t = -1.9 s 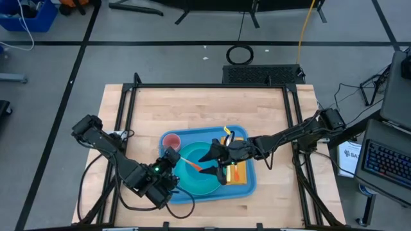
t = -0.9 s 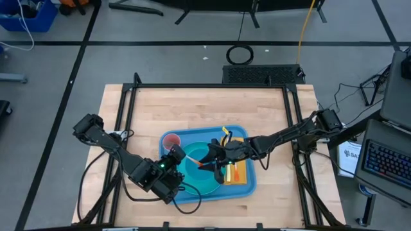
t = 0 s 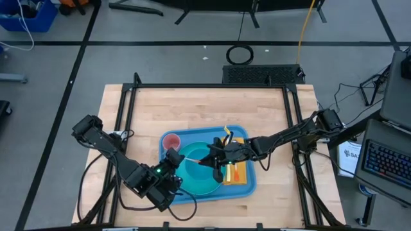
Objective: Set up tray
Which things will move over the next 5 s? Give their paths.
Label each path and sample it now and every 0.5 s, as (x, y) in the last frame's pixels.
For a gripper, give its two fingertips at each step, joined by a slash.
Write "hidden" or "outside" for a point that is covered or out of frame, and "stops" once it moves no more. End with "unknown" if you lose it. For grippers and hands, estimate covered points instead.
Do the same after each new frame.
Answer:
orange-handled fork: (187, 159) (189, 157) (197, 154) (207, 151) (214, 147) (221, 142) (232, 140) (240, 144) (243, 150) stops
robot's left gripper: (185, 155)/(185, 156) (186, 147)/(185, 154) (177, 149)/(180, 157) (170, 151)/(173, 158) (166, 160)/(168, 163) (162, 164)/(163, 167) (161, 163)/(163, 166) (162, 161)/(164, 165) (162, 158)/(164, 161) stops
robot's right gripper: (199, 162)/(199, 162) (199, 162)/(199, 162) (207, 162)/(207, 162) (216, 162)/(216, 162) (221, 161)/(221, 161) (227, 153)/(227, 153) (240, 151)/(240, 151) (242, 156)/(242, 156) (248, 161)/(248, 161) (247, 165)/(247, 165) (247, 166)/(247, 166)

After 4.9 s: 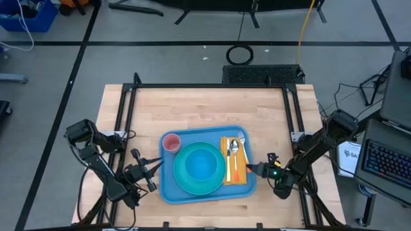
orange-handled fork: (244, 151) (243, 153) (243, 153) (244, 153) (245, 155) (245, 157) (244, 158) (244, 160) (243, 161) stops
robot's right gripper: (247, 165)/(247, 165) (245, 168)/(245, 168) (244, 169)/(244, 169) (245, 168)/(245, 168) (250, 166)/(250, 166) (246, 168)/(246, 168) (246, 169)/(246, 169) (246, 172)/(248, 173) (242, 175)/(247, 176) (240, 177)/(245, 178) (241, 179)/(246, 181)

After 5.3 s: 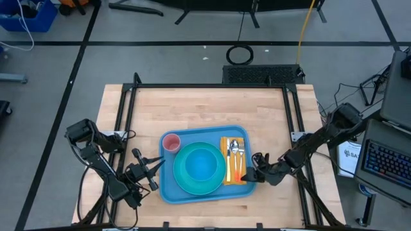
robot's left gripper: (164, 156)/(165, 159) (165, 153)/(167, 156) (166, 149)/(167, 151) (161, 141)/(161, 141) (165, 136)/(165, 136) (190, 129)/(190, 129) (169, 98)/(169, 98) (151, 106)/(151, 106) (144, 111)/(144, 112) (146, 115)/(146, 116) (146, 114)/(146, 114)
robot's right gripper: (241, 179)/(246, 180) (239, 168)/(242, 166) (234, 162)/(235, 162) (227, 149)/(227, 149) (228, 131)/(228, 131) (228, 126)/(228, 126) (240, 116)/(240, 116) (262, 119)/(262, 119) (267, 126)/(267, 126) (260, 133)/(260, 133) (258, 124)/(258, 124)

